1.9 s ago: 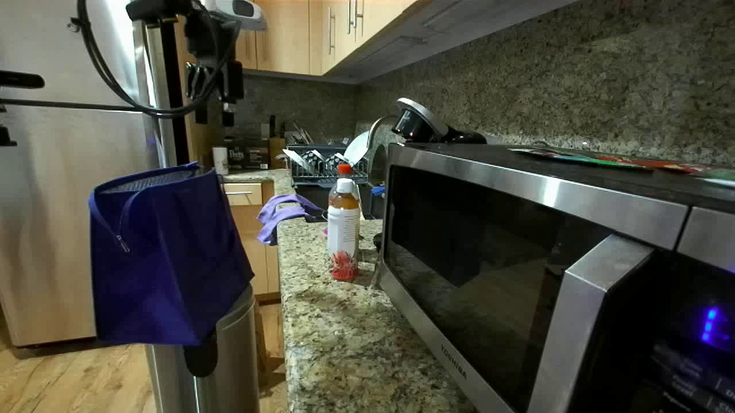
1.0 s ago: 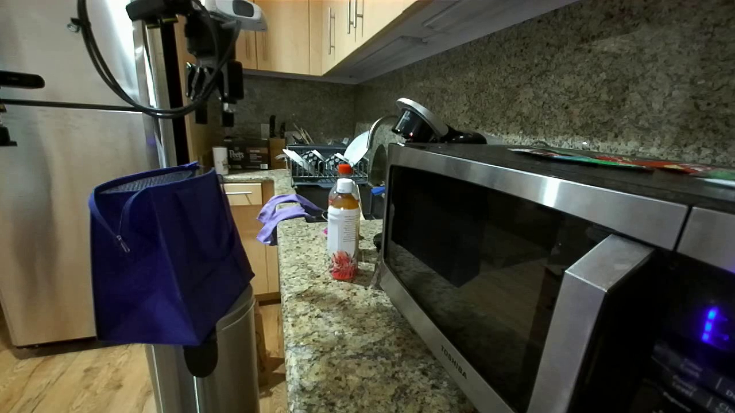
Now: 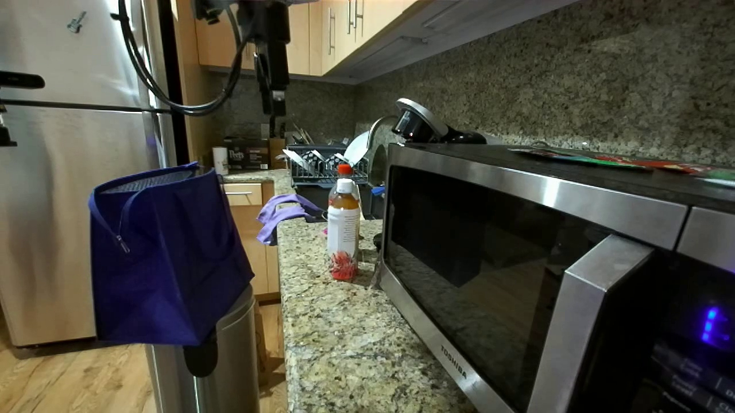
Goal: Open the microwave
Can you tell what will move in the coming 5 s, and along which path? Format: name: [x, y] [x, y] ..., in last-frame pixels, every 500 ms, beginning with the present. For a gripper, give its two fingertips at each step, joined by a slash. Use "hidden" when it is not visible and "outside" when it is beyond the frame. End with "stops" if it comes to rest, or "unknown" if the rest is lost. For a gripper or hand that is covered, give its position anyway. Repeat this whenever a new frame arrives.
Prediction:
black two-finger gripper: [279, 116]/[272, 134] [310, 92]/[306, 92] [327, 77]/[309, 73] [332, 74]/[349, 78] [347, 85]/[390, 89] [373, 125]/[437, 114] [380, 126]/[443, 112] [419, 162]/[448, 137] [458, 198]/[453, 162] [516, 250]/[469, 196] [587, 313]/[494, 236]

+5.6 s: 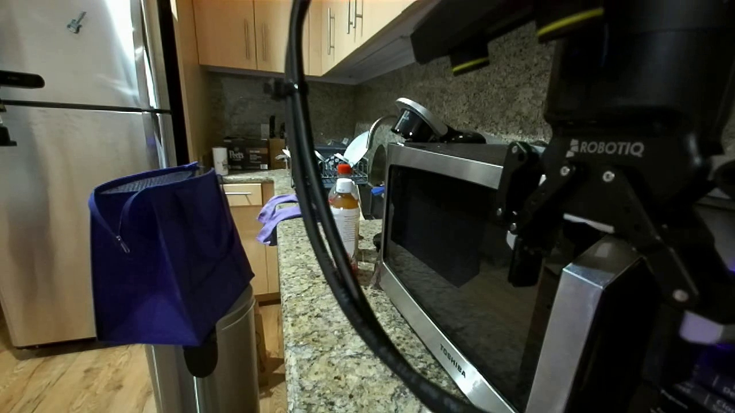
microwave door: [505, 278] [505, 278] [505, 278] [486, 280] [463, 282] [445, 284] [446, 283] [446, 283] [446, 283] [446, 283] [434, 284]
black two-finger gripper: [673, 388]/[523, 283] [646, 381]/[534, 296] [618, 374]/[546, 308] [570, 354]/[514, 307] [518, 333]/[475, 303] [495, 299]/[453, 266] [513, 164]/[488, 141] [552, 11]/[489, 127] [568, 156]/[550, 184] [590, 203]/[570, 221] [551, 199]/[534, 229]

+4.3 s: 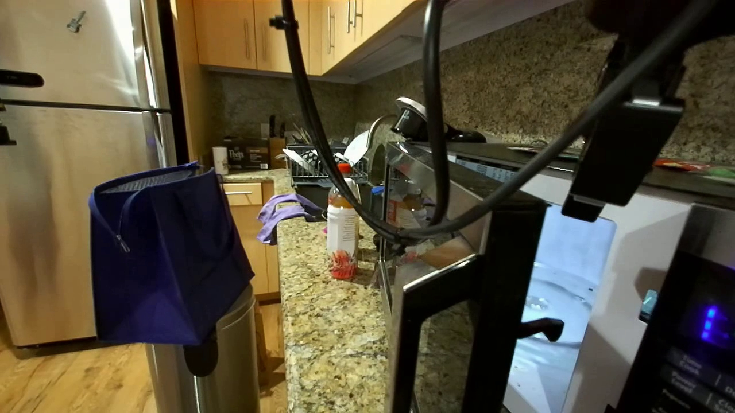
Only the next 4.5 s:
microwave door: [446, 283] [446, 283] [378, 285] [327, 287] [297, 283] [278, 280] stops
black two-finger gripper: [601, 202]/[579, 218] [569, 205]/[552, 228] [490, 170]/[471, 219] [378, 182]/[375, 226] [278, 243]/[337, 219] [272, 250]/[336, 227] [325, 159]/[359, 176] [316, 75]/[374, 62] outside outside

